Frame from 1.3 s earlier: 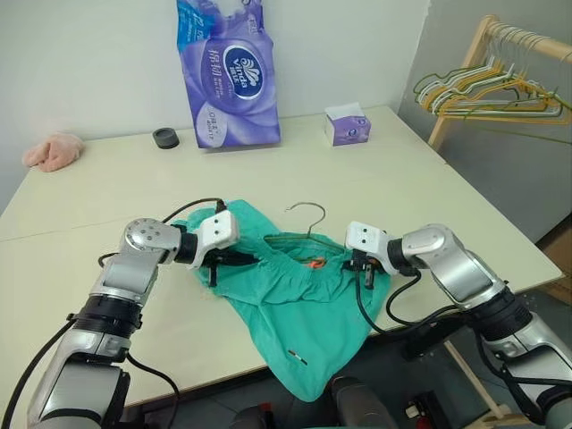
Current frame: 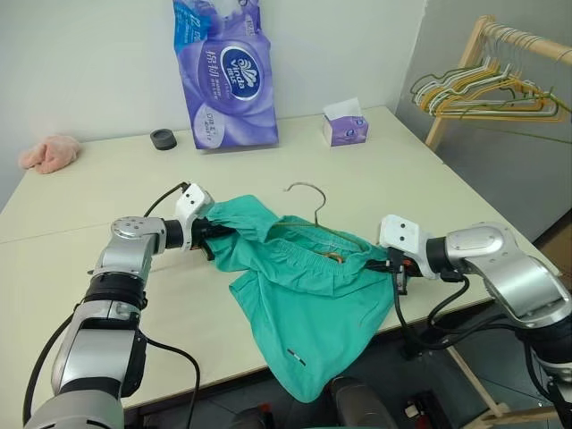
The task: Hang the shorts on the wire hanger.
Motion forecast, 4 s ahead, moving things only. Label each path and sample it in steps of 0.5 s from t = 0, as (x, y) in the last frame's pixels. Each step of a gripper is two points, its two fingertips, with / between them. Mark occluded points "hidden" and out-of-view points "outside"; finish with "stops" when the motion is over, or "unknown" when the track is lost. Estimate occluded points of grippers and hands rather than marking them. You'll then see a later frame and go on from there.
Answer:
teal green shorts: (303, 285) (304, 284) (307, 275) (387, 262) (503, 241) (538, 230) (554, 223) (550, 222) (538, 218)
olive green wire hanger: (312, 234) (312, 232) (335, 216) (412, 205) hidden hidden hidden hidden hidden
left gripper: (237, 228)/(237, 231) (243, 219)/(245, 224) (202, 183)/(215, 194) (316, 210)/(318, 242) (395, 149)/(406, 200) (445, 120)/(465, 173) (485, 125)/(508, 180) (499, 129)/(519, 185) (366, 145)/(391, 178)
right gripper: (362, 263)/(362, 266) (361, 266)/(361, 269) (372, 260)/(372, 263) (428, 263)/(428, 266) outside outside outside outside outside

